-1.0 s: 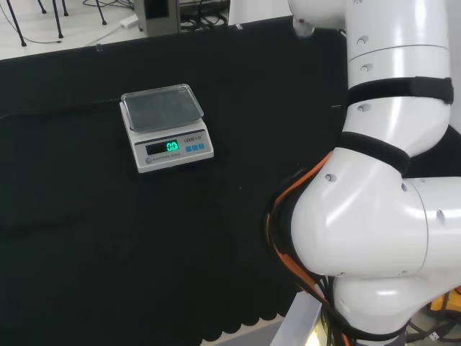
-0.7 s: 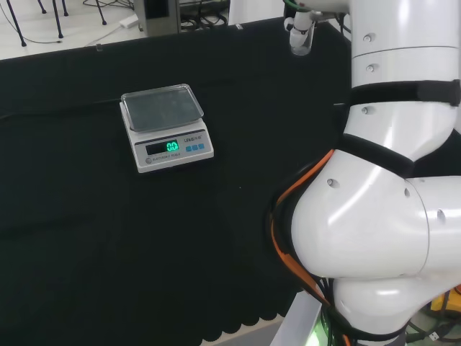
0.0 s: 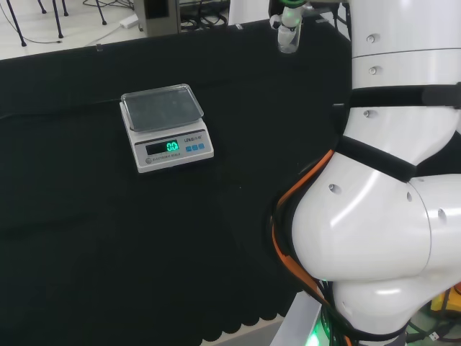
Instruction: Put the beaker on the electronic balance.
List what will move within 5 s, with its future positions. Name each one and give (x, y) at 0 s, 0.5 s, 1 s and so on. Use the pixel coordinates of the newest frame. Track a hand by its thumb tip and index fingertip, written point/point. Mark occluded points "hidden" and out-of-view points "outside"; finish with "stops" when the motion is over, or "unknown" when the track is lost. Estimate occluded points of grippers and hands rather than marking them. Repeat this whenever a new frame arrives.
clear glass beaker: (290, 33) (277, 32) (251, 27) (238, 36) (230, 33) (229, 28) (218, 41) (196, 78) (192, 74) (182, 73) (175, 74)
white and black robot hand: (285, 40)/(275, 22) (273, 40)/(263, 22) (249, 34)/(239, 19) (236, 43)/(224, 27) (228, 41)/(217, 24) (228, 36)/(216, 19) (217, 48)/(203, 32) (197, 84)/(181, 71) (194, 80)/(177, 68) (184, 79)/(167, 66) (178, 81)/(161, 68)

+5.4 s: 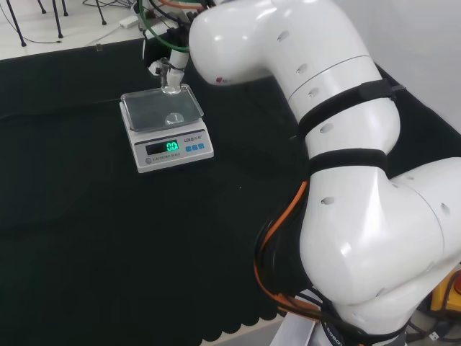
clear glass beaker: (170, 76) (168, 68) (165, 60) (163, 61) (170, 91) (174, 101) stops
white and black robot hand: (173, 82)/(156, 69) (170, 75)/(153, 61) (167, 68)/(150, 54) (165, 69)/(147, 54) (171, 98)/(154, 85) (175, 113)/(158, 103) (174, 106)/(158, 97) (172, 96)/(157, 86) (174, 86)/(157, 71) (189, 73)/(179, 64) (209, 65)/(202, 57)

